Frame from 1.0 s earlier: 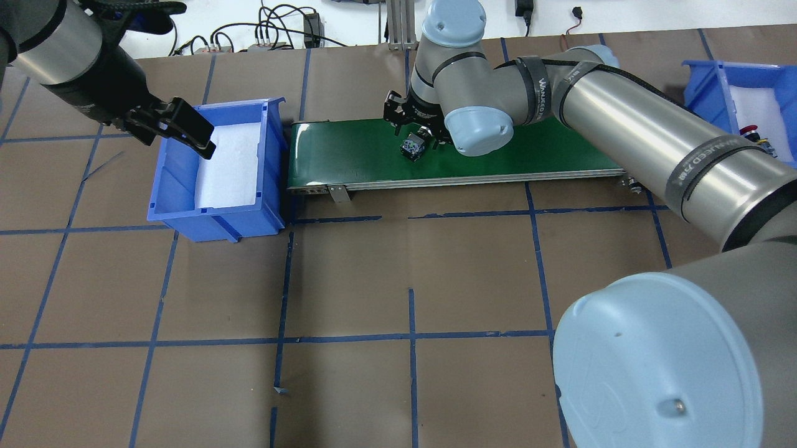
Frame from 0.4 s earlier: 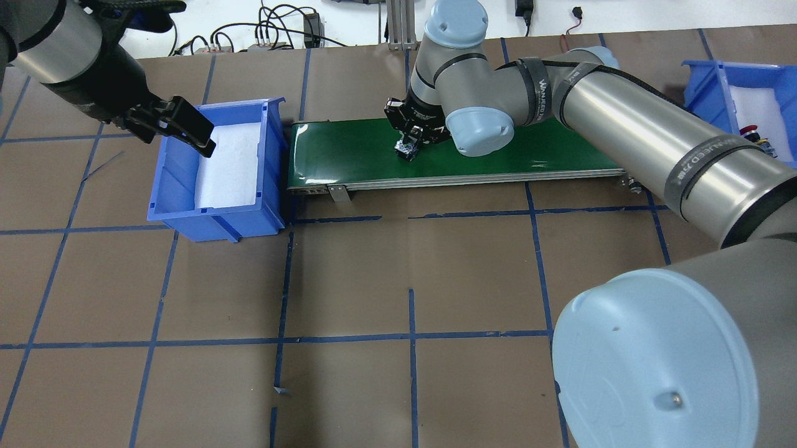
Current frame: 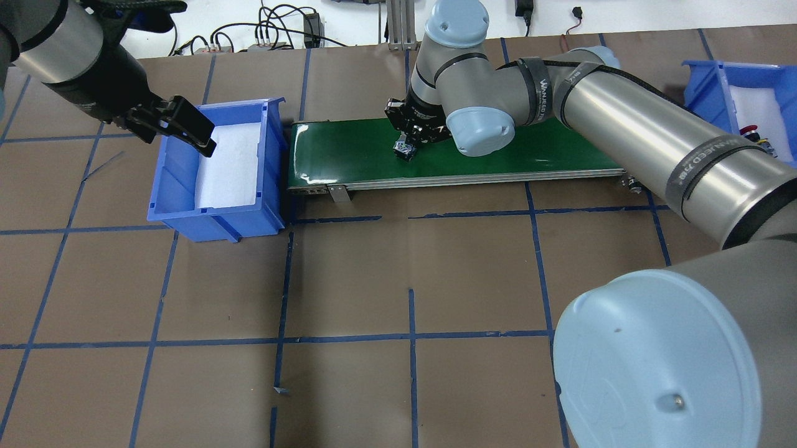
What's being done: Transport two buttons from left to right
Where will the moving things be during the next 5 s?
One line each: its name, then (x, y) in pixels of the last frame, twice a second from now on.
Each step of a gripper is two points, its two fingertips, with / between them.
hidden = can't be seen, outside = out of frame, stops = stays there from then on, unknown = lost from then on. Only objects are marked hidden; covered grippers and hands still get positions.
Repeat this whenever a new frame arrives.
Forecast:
yellow-capped black push button: (407, 144) (415, 142) (420, 142) (417, 140) (431, 126) (509, 113) (631, 107) (738, 99) (779, 88) (775, 82) (764, 83)
robot's right gripper: (409, 142)/(417, 144) (396, 131)/(431, 145) (398, 133)/(437, 149) (405, 139)/(424, 147) (412, 129)/(430, 136) (482, 101)/(501, 103) (625, 102)/(644, 102) (744, 114)/(764, 111) (784, 103)/outside (781, 92)/outside (773, 88)/(790, 83)

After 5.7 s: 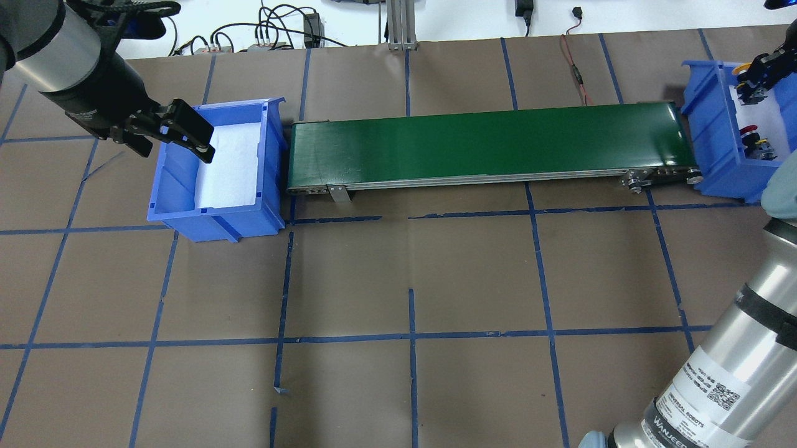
yellow-capped black push button: (747, 83) (743, 92) (740, 100) stops
robot's right gripper: (749, 93)/(766, 89) (748, 99)/(763, 94) (747, 99)/(766, 94) (749, 92)/(771, 86) (747, 46)/(774, 36) outside (596, 1)/outside (566, 125)/(619, 111) (570, 147)/(631, 139) (583, 118)/(648, 107) (581, 119)/(648, 103)

